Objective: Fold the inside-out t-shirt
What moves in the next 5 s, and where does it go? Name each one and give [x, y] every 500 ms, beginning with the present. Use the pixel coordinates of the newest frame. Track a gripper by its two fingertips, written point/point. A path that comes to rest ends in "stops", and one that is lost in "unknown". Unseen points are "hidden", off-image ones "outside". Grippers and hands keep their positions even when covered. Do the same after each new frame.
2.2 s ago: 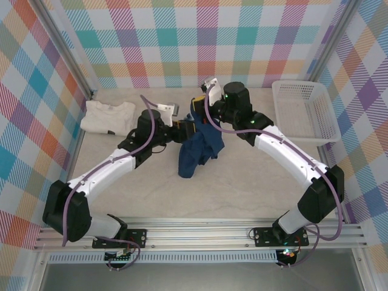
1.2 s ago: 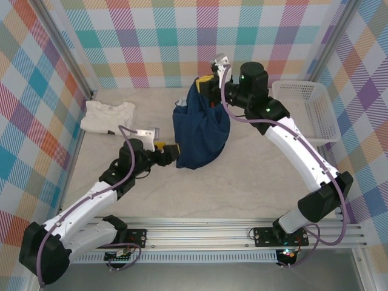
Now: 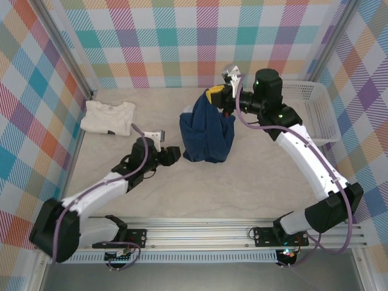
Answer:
navy blue t-shirt: [207, 130] [207, 143] [204, 121] [200, 134] [201, 157] [201, 158] [200, 158] [199, 158] [200, 162] stops
robot's left gripper: [168, 149]/[179, 149] [185, 127]/[190, 126] [146, 94]/[146, 94] [166, 145]/[169, 144] [171, 155]/[183, 155] [182, 151]/[187, 152] [168, 124]/[168, 124] [160, 150]/[160, 150] [170, 162]/[181, 163] [202, 186]/[212, 191] [219, 188]/[225, 191]
robot's right gripper: [207, 93]/[207, 93] [206, 107]/[206, 107] [246, 64]/[246, 64] [221, 126]/[221, 126] [227, 181]/[229, 181] [216, 163]/[226, 162] [223, 133]/[223, 133] [229, 161]/[230, 160] [227, 169]/[234, 168] [226, 169]/[235, 168] [233, 159]/[241, 160]

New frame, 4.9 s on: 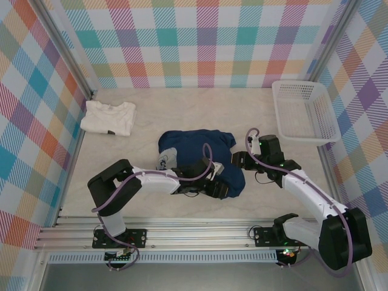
navy blue t-shirt: [201, 162] [200, 161] [192, 157] [185, 152] [195, 151] [211, 151] [226, 152] [227, 153] [224, 155] stops
robot's left gripper: [217, 188]/[225, 192] [216, 181]/[216, 181] [159, 133]/[159, 133] [156, 138]/[156, 138] [126, 99]/[126, 99] [136, 97]/[136, 97] [150, 121]/[150, 121] [159, 134]/[159, 134] [156, 132]/[156, 132] [155, 139]/[156, 139] [154, 140]/[155, 140]
robot's right gripper: [233, 158]/[242, 159] [234, 157]/[243, 157] [229, 139]/[238, 139] [225, 141]/[226, 142] [267, 72]/[267, 72] [280, 85]/[280, 85] [265, 81]/[266, 81] [214, 145]/[223, 140] [197, 184]/[201, 174] [204, 155]/[204, 155] [195, 181]/[200, 169]

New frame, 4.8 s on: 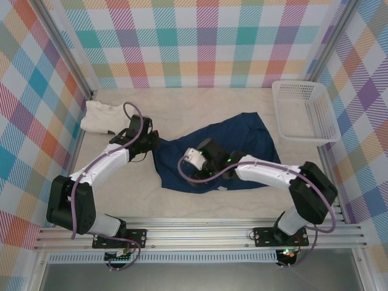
navy blue t-shirt: [222, 156] [222, 156] [223, 157] [223, 157] [223, 157] [223, 157] [222, 157] [222, 161] [221, 164] [219, 165] [218, 166]
robot's left gripper: [154, 140]/[155, 140] [154, 140]/[154, 140] [149, 142]/[157, 140] [172, 163]/[186, 167] [200, 152]/[201, 152] [196, 161]/[196, 161] [183, 157]/[183, 157] [176, 162]/[186, 165] [193, 169]/[195, 170] [193, 159]/[193, 159] [189, 156]/[189, 156]
robot's right gripper: [191, 177]/[198, 165] [198, 169]/[199, 169] [202, 158]/[202, 158] [203, 149]/[203, 149] [209, 149]/[213, 149] [205, 171]/[217, 165] [208, 158]/[208, 158] [202, 162]/[202, 162] [203, 161]/[203, 161] [216, 153]/[218, 152] [217, 166]/[223, 160]

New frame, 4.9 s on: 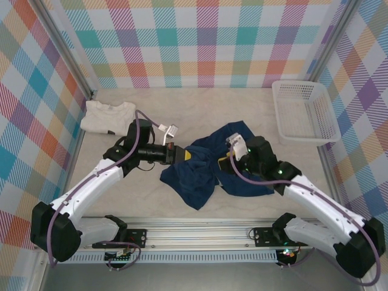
robot's left gripper: [189, 156]/[190, 156] [189, 156]/[189, 156] [178, 154]/[185, 154] [180, 154]/[190, 160] [188, 161]/[188, 161] [189, 162]/[189, 163] [182, 166]/[182, 166] [173, 164]/[183, 171] [190, 159]/[199, 166] [197, 155]/[197, 155] [197, 154]/[197, 154]
robot's right gripper: [220, 161]/[227, 155] [201, 168]/[205, 161] [196, 149]/[196, 149] [192, 150]/[192, 150] [210, 146]/[217, 142] [197, 159]/[205, 156] [208, 145]/[208, 145] [212, 154]/[212, 154] [212, 156]/[212, 156] [220, 156]/[220, 156] [216, 162]/[222, 157]

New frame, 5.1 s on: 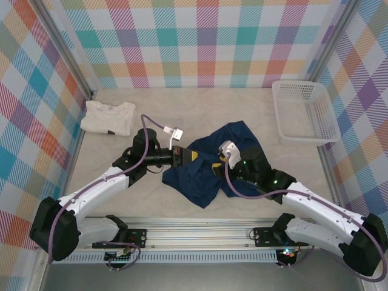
navy blue t-shirt: [219, 166] [219, 166] [219, 166] [219, 166] [219, 166] [219, 166] [219, 166] [219, 166] [219, 166] [219, 166] [210, 130]
robot's left gripper: [196, 154]/[196, 154] [196, 156]/[196, 156] [188, 153]/[191, 154] [184, 154]/[193, 160] [196, 159]/[201, 164] [199, 159]/[199, 159] [200, 159]/[201, 161] [185, 152]/[193, 155] [162, 168]/[174, 166] [170, 171]/[172, 171] [173, 124]/[173, 124]
robot's right gripper: [214, 165]/[221, 158] [205, 160]/[208, 156] [206, 162]/[206, 162] [205, 161]/[205, 160] [205, 160]/[205, 160] [210, 160]/[216, 155] [203, 164]/[205, 159] [217, 176]/[219, 174] [221, 139]/[234, 137] [213, 136]/[218, 135] [229, 93]/[229, 93]

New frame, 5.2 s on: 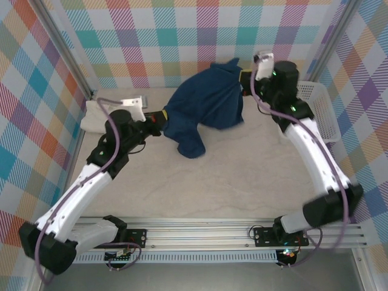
navy blue t-shirt: [204, 105] [206, 139] [206, 146] [208, 146] [212, 147] [212, 148] [212, 153] [211, 153] [210, 153] [209, 155] [207, 159]
robot's left gripper: [164, 112]/[164, 112] [166, 172]/[175, 171] [170, 157]/[181, 155] [164, 157]/[175, 155] [174, 158]/[175, 158] [173, 154]/[173, 154] [174, 149]/[183, 151] [191, 145]/[192, 145] [190, 148]/[190, 148] [175, 146]/[179, 146] [173, 154]/[183, 156]
robot's right gripper: [242, 73]/[242, 73] [247, 168]/[255, 169] [200, 153]/[211, 150] [216, 154]/[217, 154] [200, 151]/[209, 145] [198, 144]/[198, 144] [198, 130]/[198, 130] [204, 134]/[208, 134] [199, 162]/[211, 155] [199, 151]/[199, 151] [195, 151]/[195, 151]

